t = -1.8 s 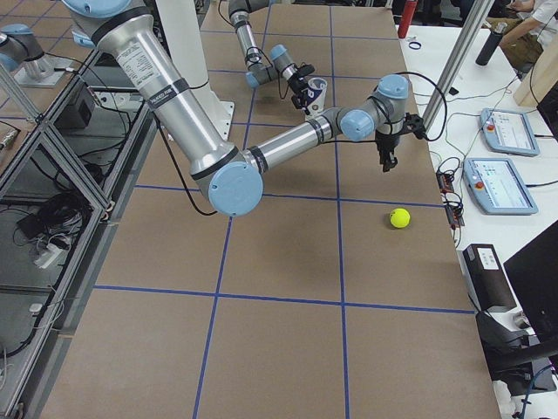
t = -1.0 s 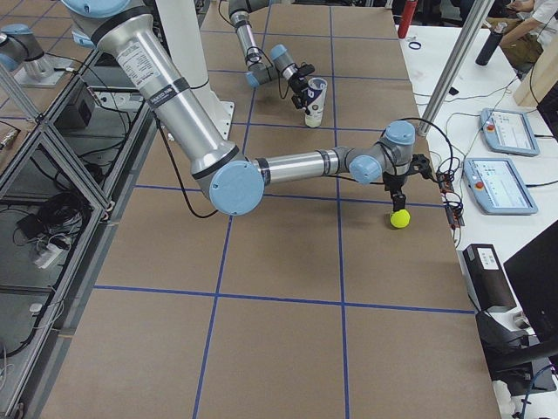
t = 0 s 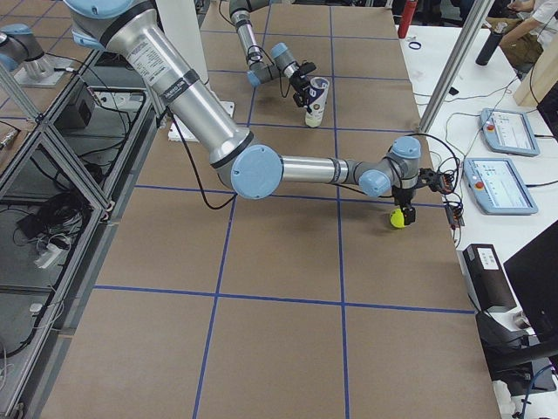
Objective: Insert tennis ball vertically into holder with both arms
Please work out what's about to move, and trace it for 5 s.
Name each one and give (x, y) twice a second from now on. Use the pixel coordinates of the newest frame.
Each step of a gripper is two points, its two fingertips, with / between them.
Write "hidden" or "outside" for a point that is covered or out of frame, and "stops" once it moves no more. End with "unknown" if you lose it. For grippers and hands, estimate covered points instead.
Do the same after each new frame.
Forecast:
yellow tennis ball: (399, 218) (404, 213) (410, 207) (415, 202) (405, 170) (394, 136) (380, 107) (365, 89) (351, 76) (337, 68) (327, 72)
robot's right gripper: (398, 206)/(407, 224) (392, 211)/(401, 228) (393, 215)/(399, 229) (405, 202)/(411, 214) (404, 159)/(409, 172) (393, 128)/(395, 142) (376, 105)/(377, 119) (357, 83)/(357, 97) (347, 72)/(347, 86) (333, 60)/(332, 74) (319, 63)/(318, 76)

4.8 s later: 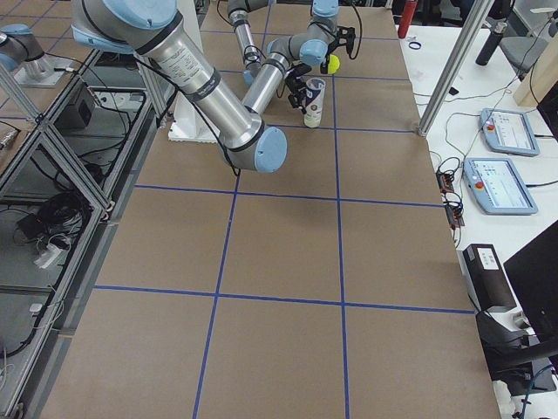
yellow tennis ball: (330, 64) (324, 80) (317, 97) (314, 106) stops
robot's left gripper: (319, 107)/(305, 114) (319, 107)/(305, 114) (318, 107)/(305, 114) (318, 107)/(305, 114) (318, 106)/(305, 114) (316, 101)/(302, 109) (306, 89)/(292, 94) (308, 72)/(295, 76) (331, 47)/(322, 54) (343, 23)/(337, 32) (337, 9)/(334, 17)
robot's right gripper: (324, 60)/(323, 74) (317, 66)/(316, 78) (316, 65)/(313, 81) (314, 63)/(311, 81) (314, 60)/(310, 79) (313, 60)/(310, 78) (314, 61)/(310, 80) (317, 56)/(313, 75) (318, 74)/(316, 94) (329, 130)/(335, 150) (336, 206)/(349, 232)

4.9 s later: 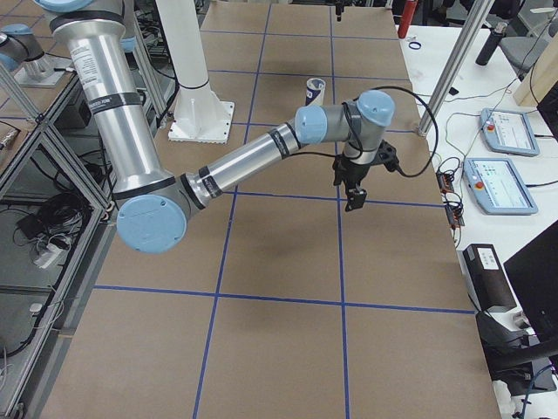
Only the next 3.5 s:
robot's left gripper: (338, 13)/(336, 21) outside/(327, 6) outside/(321, 2) outside outside outside stops
robot's right gripper: (337, 192)/(348, 216) (323, 239)/(334, 267) (316, 268)/(327, 299) (314, 277)/(321, 309) (328, 268)/(332, 300) (328, 263)/(331, 296) (325, 262)/(328, 295) (323, 265)/(323, 297)

